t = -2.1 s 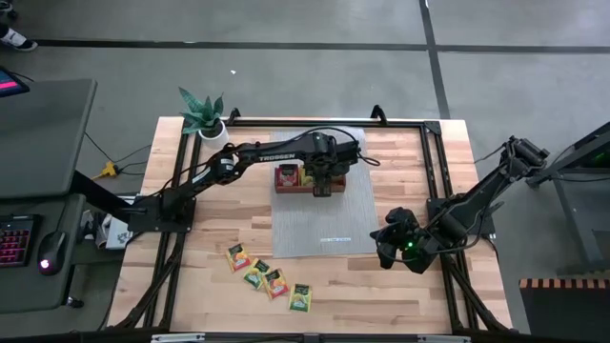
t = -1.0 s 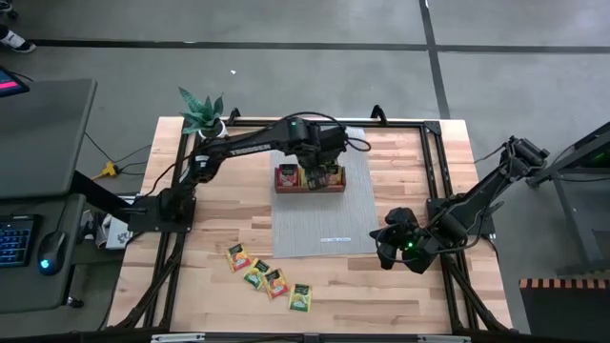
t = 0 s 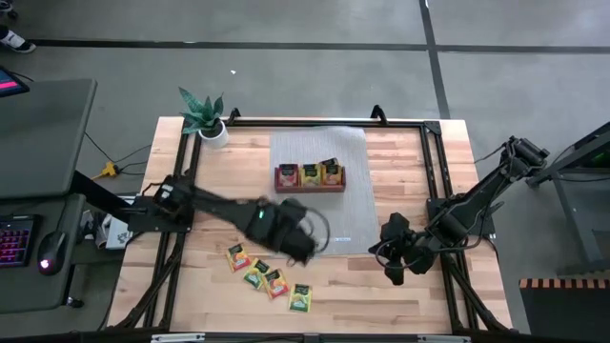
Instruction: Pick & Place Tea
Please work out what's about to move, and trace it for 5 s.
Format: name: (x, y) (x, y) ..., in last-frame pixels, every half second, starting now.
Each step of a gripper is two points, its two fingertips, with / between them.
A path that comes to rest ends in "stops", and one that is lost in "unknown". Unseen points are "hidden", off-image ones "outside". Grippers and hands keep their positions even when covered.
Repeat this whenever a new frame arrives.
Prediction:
robot's left gripper: (284, 218)/(294, 229) (273, 263)/(285, 272) (284, 299)/(292, 307) (292, 311)/(293, 311) stops
robot's right gripper: (370, 252)/(370, 252) (362, 263)/(362, 263) (341, 283)/(341, 283) (327, 284)/(327, 284) (320, 279)/(320, 279) (320, 299)/(321, 294) (310, 295)/(313, 285) (308, 299)/(312, 290) (307, 297)/(311, 290) (309, 293)/(309, 292) (309, 292)/(309, 292)

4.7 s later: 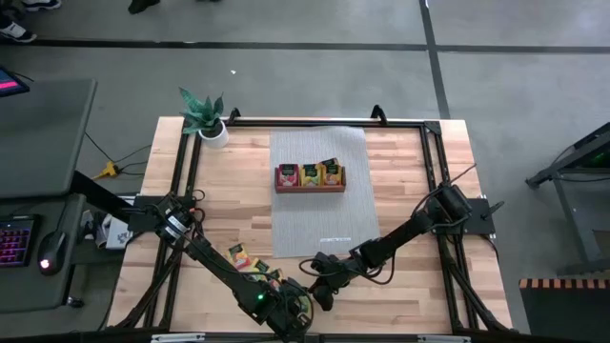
green tea packet: (300, 298) (301, 298) (305, 294) (314, 261) (320, 214) (317, 181) (311, 175) stops
robot's left gripper: (296, 308)/(296, 308) (291, 304)/(296, 310) (275, 286)/(284, 293) (262, 271)/(271, 278) (269, 254)/(278, 261) (264, 227)/(270, 233) (261, 220)/(260, 226) (260, 225)/(258, 231) (258, 229)/(256, 235) stops
robot's right gripper: (309, 292)/(309, 292) (309, 292)/(309, 292) (314, 290)/(314, 290) (323, 261)/(323, 261) (336, 209)/(336, 209) (326, 172)/(326, 172) (316, 169)/(316, 169) (316, 167)/(316, 167) (316, 171)/(316, 171) (316, 174)/(317, 171) (314, 176)/(316, 168)

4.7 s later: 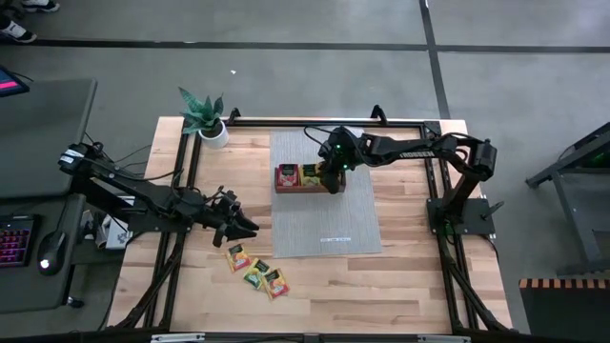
orange and red tea packet: (275, 284) (275, 284) (275, 284) (275, 284) (275, 284) hidden hidden (285, 274) (288, 273) stops
robot's left gripper: (258, 230)/(256, 236) (256, 240)/(255, 246) (268, 268)/(271, 273) (275, 296)/(285, 299) (273, 288)/(284, 290) (269, 291)/(280, 293) (271, 288)/(278, 296) (275, 277)/(279, 287) (283, 273)/(285, 283) stops
robot's right gripper: (315, 175)/(317, 169) (314, 186)/(315, 178) (315, 215)/(314, 205) (322, 238)/(320, 227) (326, 247)/(323, 236) (329, 244)/(327, 233) (333, 248)/(331, 237) (327, 254)/(330, 248) (315, 264)/(319, 258) (302, 278)/(306, 271) (303, 277)/(306, 273)

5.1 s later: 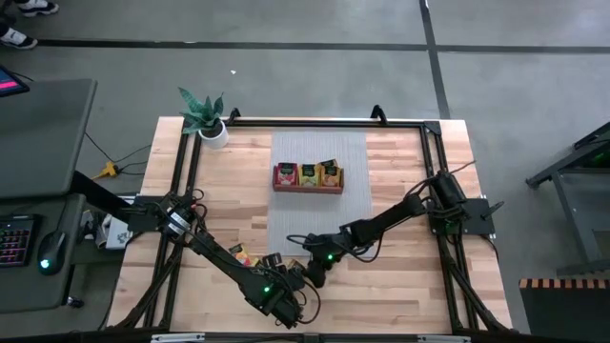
orange and red tea packet: (292, 272) (302, 260) (311, 248) (322, 233) (335, 209) (348, 185) (353, 169) (349, 163) (338, 165) (330, 171) (331, 174)
robot's left gripper: (286, 274)/(289, 284) (282, 276)/(285, 286) (259, 256)/(265, 265) (264, 253)/(272, 261) (295, 247)/(301, 257) (345, 232)/(347, 242) (355, 210)/(355, 219) (328, 165)/(326, 175) (278, 167)/(277, 175) (273, 181)/(271, 188) (272, 183)/(271, 191)
robot's right gripper: (304, 277)/(305, 274) (308, 279)/(308, 279) (312, 278)/(312, 278) (337, 229)/(337, 229) (362, 186)/(362, 186) (364, 176)/(364, 176) (365, 170)/(365, 170) (362, 163)/(362, 163) (349, 168)/(349, 168) (338, 174)/(338, 174) (341, 173)/(341, 173)

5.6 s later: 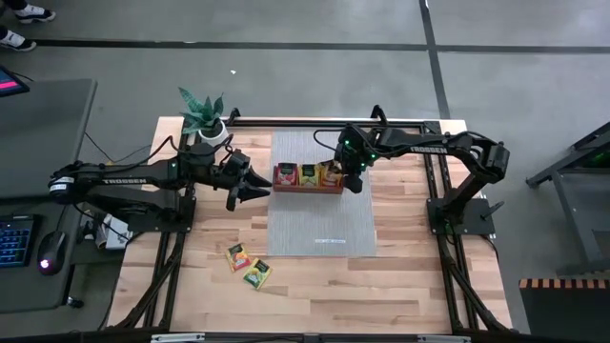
robot's left gripper: (272, 186)/(270, 193) (269, 187)/(267, 195) (255, 184)/(254, 191) (246, 198)/(247, 204) (239, 216)/(241, 223) (243, 235)/(247, 240) (243, 238)/(248, 243) (240, 245)/(244, 250) (229, 248)/(234, 255) (226, 245)/(230, 252) (224, 245)/(228, 252)
robot's right gripper: (341, 173)/(341, 173) (340, 176)/(340, 175) (339, 179)/(342, 169) (346, 158)/(349, 146) (347, 156)/(352, 143) (337, 176)/(337, 162) (308, 221)/(308, 220) (282, 276)/(282, 276) (260, 287)/(260, 287) (255, 282)/(255, 282) (250, 280)/(250, 280)

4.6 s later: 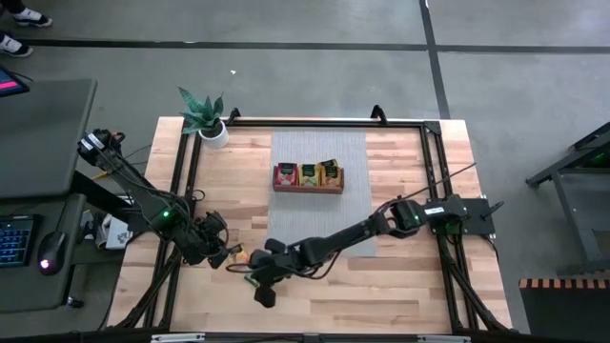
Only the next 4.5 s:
robot's left gripper: (225, 244)/(230, 251) (224, 245)/(228, 252) (225, 247)/(230, 254) (233, 252)/(239, 257) (246, 257)/(253, 262) (254, 264)/(259, 269) (255, 268)/(260, 273) (256, 268)/(262, 273) stops
robot's right gripper: (252, 279)/(252, 279) (252, 280)/(252, 280) (262, 287)/(262, 287) stops

